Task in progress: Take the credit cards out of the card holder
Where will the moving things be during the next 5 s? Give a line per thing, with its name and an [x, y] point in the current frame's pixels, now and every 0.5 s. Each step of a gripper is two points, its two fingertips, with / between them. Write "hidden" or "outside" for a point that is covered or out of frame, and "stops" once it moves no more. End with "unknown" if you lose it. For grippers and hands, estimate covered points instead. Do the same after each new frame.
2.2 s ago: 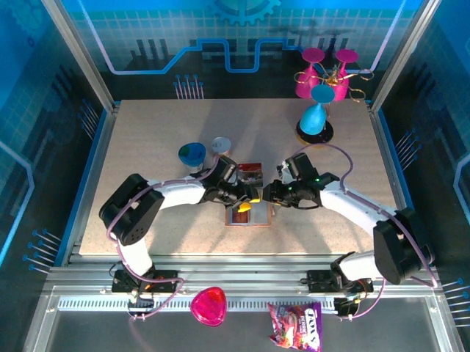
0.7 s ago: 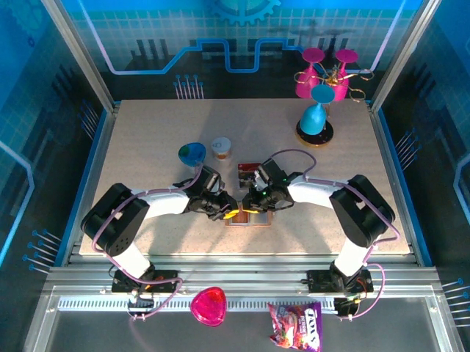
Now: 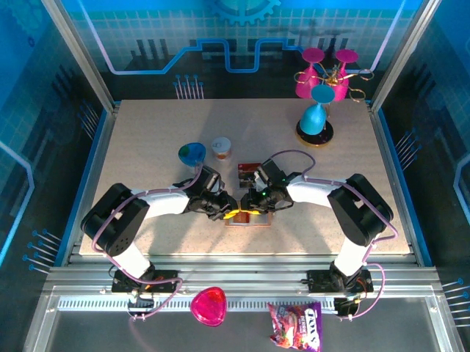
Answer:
red credit card: [241, 212] [242, 212] [243, 212] [243, 212] [243, 212] [243, 212] [243, 212] [248, 211] [253, 211] stops
robot's right gripper: [242, 209]/[248, 211] [243, 208]/[250, 210] [245, 206]/[251, 207] [245, 205]/[250, 207] [248, 210]/[252, 212] [248, 211]/[251, 213] [249, 212]/[251, 212] [254, 210]/[255, 210] [261, 209]/[262, 209] stops

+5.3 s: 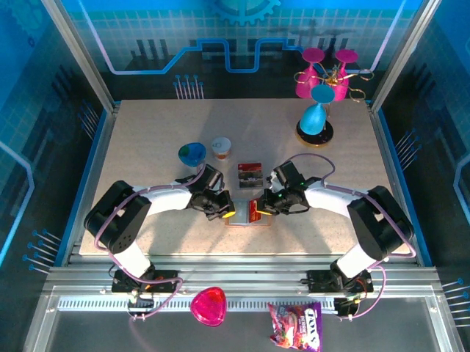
red credit card: [254, 210] [255, 201] [256, 190] [257, 176] [253, 167] [250, 164] stops
robot's left gripper: [233, 213]/[233, 213] [232, 213]/[233, 212] [226, 203]/[227, 203] [217, 207]/[219, 205] [213, 210]/[216, 207] [214, 210]/[217, 207] [214, 211]/[217, 208] [214, 211]/[217, 208] [217, 208]/[220, 205] [222, 204]/[225, 201] [226, 205]/[228, 203]
robot's right gripper: [257, 210]/[259, 210] [258, 208]/[258, 208] [259, 190]/[259, 190] [261, 174]/[261, 174] [258, 165]/[258, 165] [253, 162]/[253, 162] [253, 168]/[253, 165] [253, 165]/[253, 160] [249, 161]/[251, 157] [247, 169]/[250, 168] [244, 188]/[247, 189]

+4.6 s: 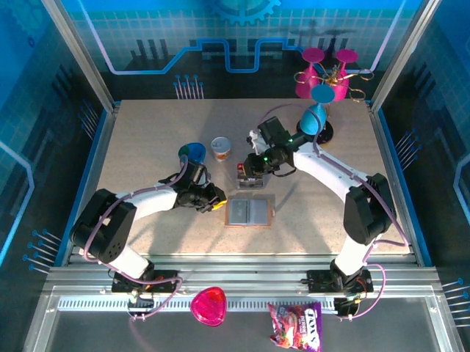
robot's left gripper: [222, 203]/[225, 201] [226, 205]/[229, 203] [229, 208]/[230, 207] [228, 211]/[229, 210] [227, 213]/[228, 212] [227, 213]/[228, 212] [227, 213]/[228, 212] [227, 209]/[230, 207] [232, 212]/[236, 208] stops
robot's right gripper: [246, 172]/[249, 171] [244, 192]/[248, 193] [242, 198]/[245, 199] [240, 205]/[245, 207] [239, 211]/[245, 213] [239, 212]/[246, 214] stops

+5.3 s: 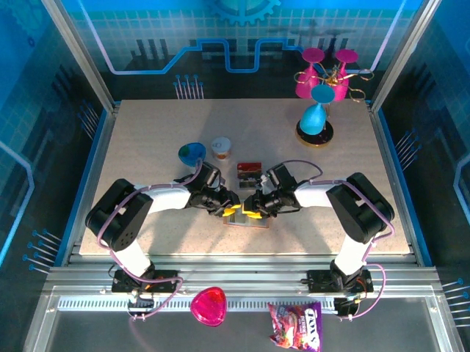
robot's left gripper: [234, 211]/[240, 206] [234, 211]/[241, 206] [233, 211]/[240, 206] [236, 211]/[241, 208] [239, 207]/[245, 202] [251, 206]/[259, 201] [252, 210]/[263, 204] [251, 210]/[262, 203] [234, 204]/[244, 196] [227, 213]/[237, 205] [226, 213]/[236, 206]
robot's right gripper: [243, 211]/[248, 214] [243, 211]/[247, 213] [244, 211]/[248, 213] [245, 210]/[249, 214] [254, 199]/[258, 202] [265, 194]/[270, 198] [266, 197]/[271, 201] [266, 198]/[271, 201] [254, 207]/[259, 210] [248, 207]/[253, 210] [248, 209]/[253, 212]

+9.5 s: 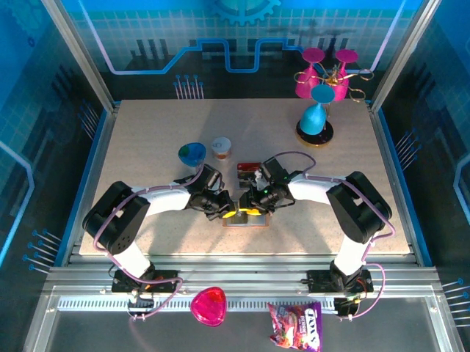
black credit card: [239, 213] [240, 213] [240, 213] [241, 213] [242, 213] [242, 213] [242, 213] [242, 213] [247, 212] [251, 211] [254, 207]
robot's right gripper: [240, 209]/[247, 212] [243, 210]/[250, 212] [240, 209]/[245, 211] [241, 210]/[247, 212] [242, 206]/[247, 208] [247, 210]/[251, 211] [248, 212]/[251, 213] [248, 212]/[249, 213] [251, 212]/[252, 213] [257, 211]/[257, 211] [260, 200]/[260, 200]

